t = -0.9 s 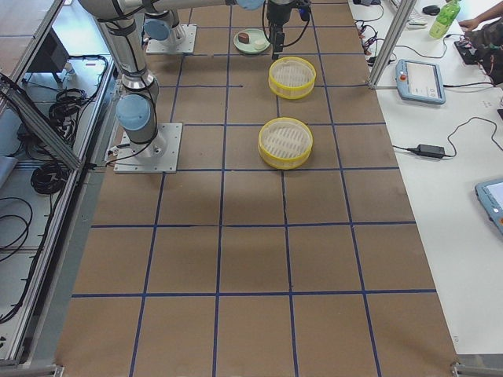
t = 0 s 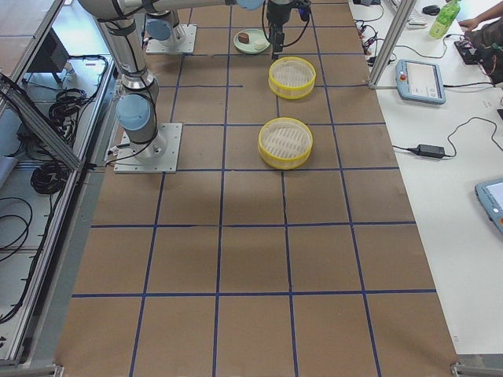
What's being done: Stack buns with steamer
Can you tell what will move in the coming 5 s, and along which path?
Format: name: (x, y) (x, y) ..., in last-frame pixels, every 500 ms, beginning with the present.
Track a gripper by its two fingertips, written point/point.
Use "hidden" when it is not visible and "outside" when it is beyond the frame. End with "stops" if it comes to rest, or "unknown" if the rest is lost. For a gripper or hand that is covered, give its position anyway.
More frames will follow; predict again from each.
white bun: (259, 39) (259, 39) (259, 39) (259, 38) (260, 36) (271, 44) (286, 55) (295, 61) hidden hidden hidden
left gripper: outside (263, 38)/(263, 34) (262, 38)/(263, 34) (262, 38)/(263, 33) (262, 38)/(263, 33) (273, 45)/(273, 40) (288, 54)/(287, 49) (291, 52)/(291, 48) (280, 34)/(282, 31) (268, 20)/(272, 18) (256, 30)/(258, 26)
right gripper: (275, 60)/(277, 55) (275, 60)/(277, 55) (275, 60)/(277, 55) (275, 60)/(277, 55) (275, 60)/(277, 55) (275, 60)/(277, 55) (275, 60)/(277, 56) (280, 71)/(281, 66) (290, 96)/(292, 91) (299, 121)/(301, 116) (293, 146)/(296, 139)

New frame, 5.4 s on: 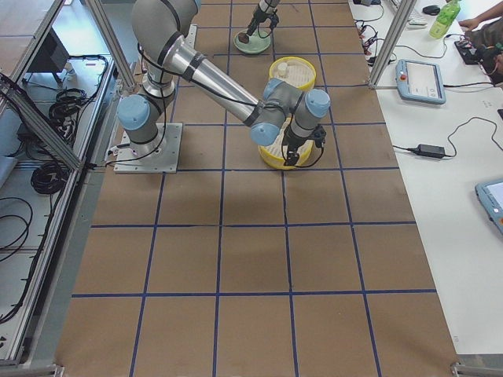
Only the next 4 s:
brown bun: (244, 37) (244, 37) (255, 36) (275, 35) (286, 45) (294, 58) (297, 64) (295, 66) (293, 68)
yellow steamer basket: (285, 143) (285, 143) (288, 141) (292, 139) (295, 133) (298, 126) (297, 126) (293, 130) (290, 135)
left gripper: (246, 38)/(247, 32) (245, 38)/(247, 33) (256, 37)/(258, 33) (276, 35)/(278, 31) (284, 44)/(289, 42) (290, 56)/(298, 56) (292, 61)/(302, 63) (292, 62)/(300, 65) (292, 63)/(299, 67)
right gripper: (288, 167)/(292, 159) (291, 169)/(293, 163) (294, 167)/(296, 162) (297, 161)/(299, 157) (299, 154)/(300, 150) (300, 147)/(301, 143) (298, 146)/(300, 142) (295, 151)/(297, 147) (292, 156)/(294, 152)

